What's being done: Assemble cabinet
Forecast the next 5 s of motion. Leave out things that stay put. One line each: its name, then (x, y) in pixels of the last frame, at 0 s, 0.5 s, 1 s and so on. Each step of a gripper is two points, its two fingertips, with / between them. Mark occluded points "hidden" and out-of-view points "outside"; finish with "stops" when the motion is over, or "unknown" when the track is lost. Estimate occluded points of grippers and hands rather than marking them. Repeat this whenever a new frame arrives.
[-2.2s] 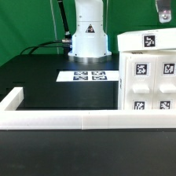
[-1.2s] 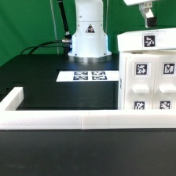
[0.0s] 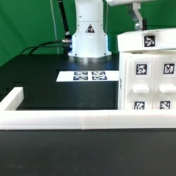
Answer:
gripper: (145, 29)/outside (149, 29)/(170, 25) (151, 31)/(164, 28) (147, 42)/(161, 37) (148, 43)/(158, 41) (146, 44)/(159, 41) (138, 44)/(162, 42) (138, 44)/(167, 42) (139, 44)/(168, 42) (143, 44)/(166, 42) (148, 44)/(160, 43)

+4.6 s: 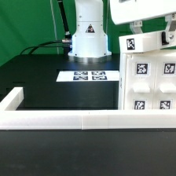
gripper: (144, 44)/(165, 42) (149, 44)/(159, 43) (156, 43)/(152, 44) (160, 42)/(153, 45) (166, 28)/(158, 28) (166, 26)/(162, 25) (158, 26)/outside (153, 27)/outside (149, 28)/outside (147, 26)/outside (151, 30)/(172, 28)

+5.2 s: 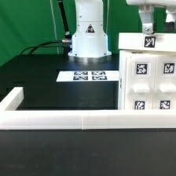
gripper: (151, 33)/(168, 32) (148, 44)/(164, 41) (149, 44)/(161, 42) (142, 44)/(162, 42) (138, 45)/(167, 43) (139, 44)/(168, 44) (140, 44)/(167, 44) (145, 44)/(163, 44) (153, 43)/(160, 44) (161, 43)/(156, 46) (164, 37)/(159, 40)

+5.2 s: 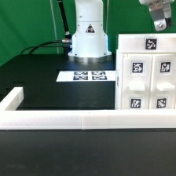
gripper: (167, 29)/(162, 30) (169, 22)/(166, 21) (156, 26)/outside (156, 26)/outside (152, 28)/outside (153, 28)/outside (152, 28)/(173, 25) (158, 31)/(158, 30) (157, 38)/(149, 36) (151, 46)/(145, 42) (149, 46)/(146, 43)

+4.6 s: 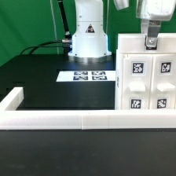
white cabinet body with doors: (148, 84) (146, 84) (145, 84) (147, 84) (148, 84) (148, 83) (150, 82) (152, 82) (147, 81) (145, 83) (145, 83)
gripper: (150, 46)/(145, 42) (147, 46)/(147, 43) (137, 45)/(151, 44) (135, 44)/(161, 44) (135, 44)/(164, 44) (137, 43)/(166, 43) (142, 43)/(166, 43) (147, 43)/(165, 43) (154, 42)/(156, 44) (156, 42)/(154, 46) (161, 29)/(162, 31)

